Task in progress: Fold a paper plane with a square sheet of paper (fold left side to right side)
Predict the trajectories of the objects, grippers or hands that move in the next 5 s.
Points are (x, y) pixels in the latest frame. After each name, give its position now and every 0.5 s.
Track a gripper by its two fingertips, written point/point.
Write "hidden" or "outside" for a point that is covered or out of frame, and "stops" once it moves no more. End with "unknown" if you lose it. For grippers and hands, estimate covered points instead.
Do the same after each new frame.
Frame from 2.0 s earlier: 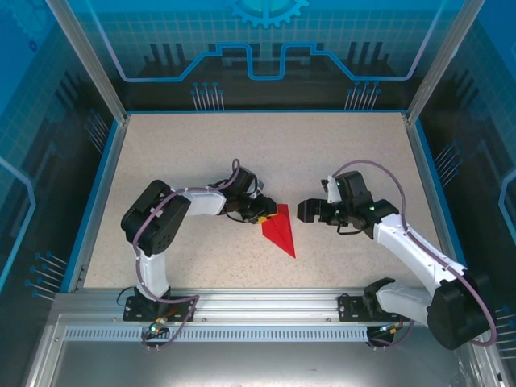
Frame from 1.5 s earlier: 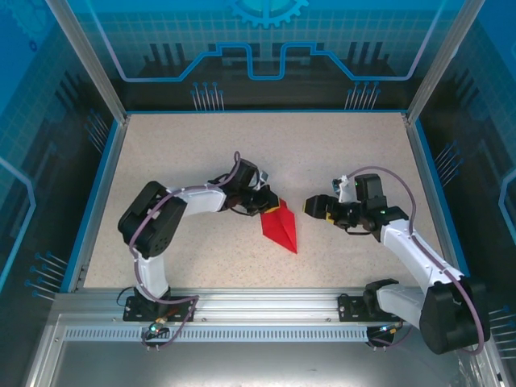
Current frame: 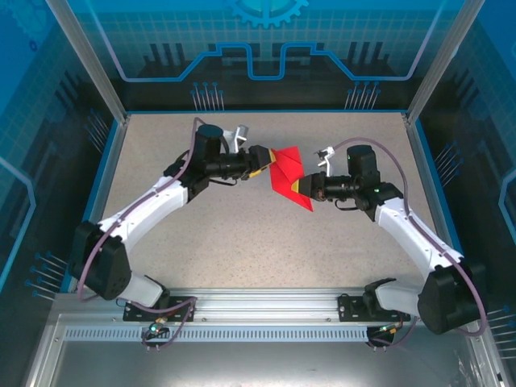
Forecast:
red folded paper: (289, 175) (286, 193) (282, 211) (284, 219) (284, 221) (285, 221) (284, 221) (278, 223) (280, 222) stops
robot's left gripper: (265, 166)/(274, 159) (213, 166)/(231, 161) (198, 174)/(219, 169) (208, 179)/(228, 173) (236, 201)/(253, 193) (258, 212)/(272, 206) (271, 208)/(275, 207) (271, 207)/(271, 207) (272, 205)/(273, 205) (273, 205)/(273, 205) (268, 208)/(272, 207)
robot's right gripper: (292, 188)/(293, 188) (295, 204)/(296, 203) (293, 217)/(294, 214) (278, 234)/(291, 220) (291, 208)/(317, 201) (308, 200)/(333, 202) (309, 207)/(332, 207) (295, 202)/(307, 205) (288, 202)/(296, 206) (287, 204)/(291, 206) (290, 208)/(291, 208)

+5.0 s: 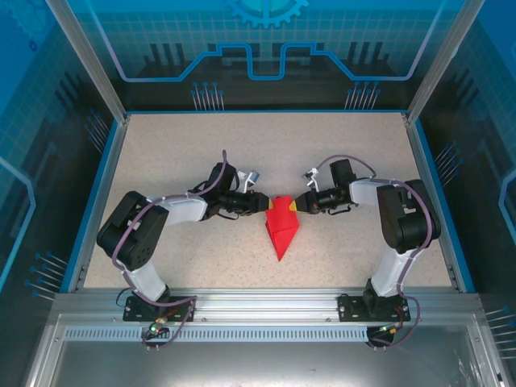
robot's left gripper: (267, 208)/(272, 207) (265, 208)/(278, 211) (286, 235)/(301, 244) (279, 235)/(292, 245) (282, 238)/(285, 240) (284, 241)/(284, 242) (285, 238)/(285, 238) (286, 230)/(286, 230) stops
robot's right gripper: (290, 208)/(291, 208) (294, 206)/(294, 207) (296, 206)/(296, 206) (295, 207)/(295, 207) (295, 209)/(295, 209) (294, 202)/(301, 206) (314, 193)/(328, 201) (309, 211)/(324, 219) (298, 218)/(311, 223) (292, 219)/(303, 224) (288, 216)/(298, 221)

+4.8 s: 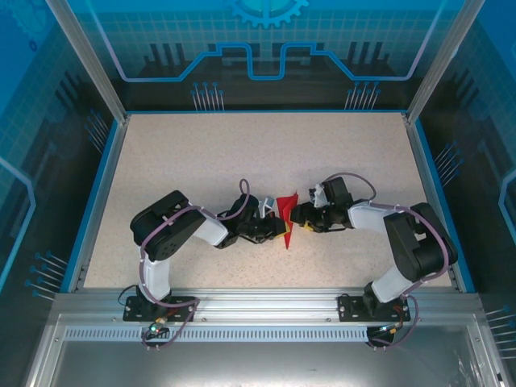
robot's left gripper: (288, 230)/(288, 230) (287, 231)/(287, 230) (285, 231)/(288, 230) (273, 224)/(279, 219) (277, 219)/(284, 214) (282, 216)/(282, 216) stops
robot's right gripper: (290, 219)/(300, 224) (288, 216)/(297, 221) (288, 217)/(297, 221) (288, 217)/(297, 221) (288, 217)/(297, 221) (287, 216)/(297, 221) (280, 201)/(298, 210) (277, 194)/(296, 204) (277, 195)/(296, 205) (277, 195)/(296, 205) (285, 194)/(298, 200)

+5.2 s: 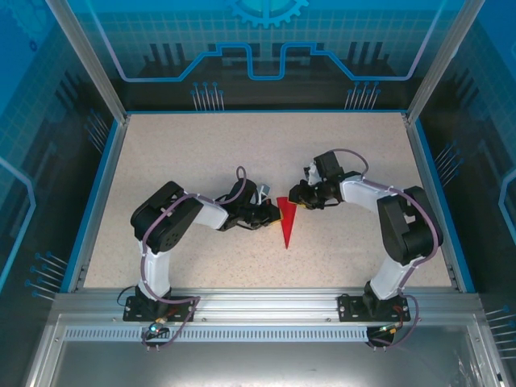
robot's left gripper: (281, 218)/(281, 218) (281, 218)/(281, 218) (281, 218)/(281, 218) (277, 216)/(282, 214) (281, 211)/(283, 209) (292, 228)/(294, 226) (288, 236)/(291, 234) (288, 238)/(290, 236) stops
robot's right gripper: (289, 200)/(294, 203) (289, 206)/(292, 208) (291, 210)/(294, 211) (291, 211)/(295, 212) (291, 211)/(295, 212) (291, 211)/(295, 212) (291, 211)/(294, 212) (291, 211)/(294, 212) (291, 208)/(293, 208) (287, 220)/(289, 220) (284, 215)/(285, 215)

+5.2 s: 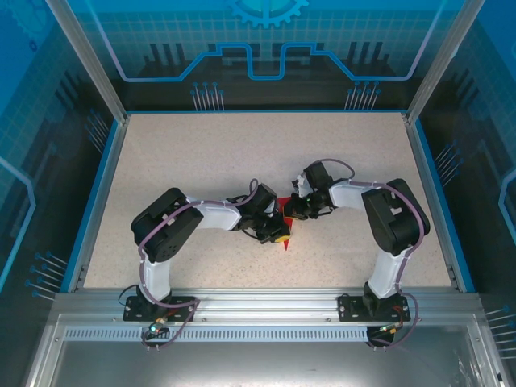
robot's right gripper: (284, 215)/(286, 216) (286, 214)/(287, 214) (293, 198)/(295, 199) (303, 187)/(305, 188) (289, 209)/(290, 210) (287, 219)/(289, 220) stops

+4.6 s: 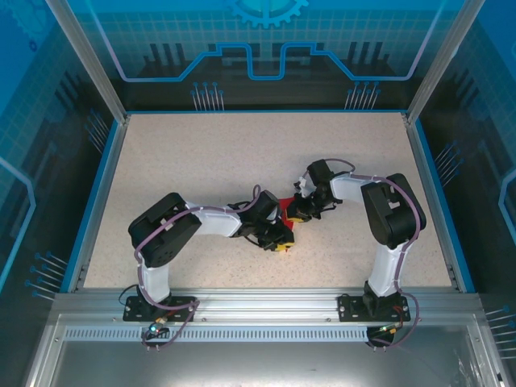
red folded paper: (287, 217) (287, 217) (287, 217) (287, 217) (287, 217) (288, 216) (289, 216) (288, 215) (291, 215) (295, 215) (300, 215)
robot's left gripper: (288, 248)/(293, 246) (288, 250)/(292, 247) (285, 255)/(290, 253) (288, 247)/(294, 245) (288, 246)/(293, 244) (283, 254)/(288, 253) (263, 230)/(274, 226) (244, 221)/(257, 216) (234, 212)/(249, 208) (232, 211)/(248, 206) (230, 209)/(251, 202)
robot's right gripper: (287, 219)/(289, 219) (287, 219)/(289, 220) (287, 219)/(289, 219) (287, 219)/(289, 219) (287, 219)/(289, 220) (287, 218)/(289, 218) (290, 197)/(301, 199) (292, 221)/(300, 221) (288, 208)/(288, 208) (303, 223)/(306, 224) (304, 211)/(316, 211)

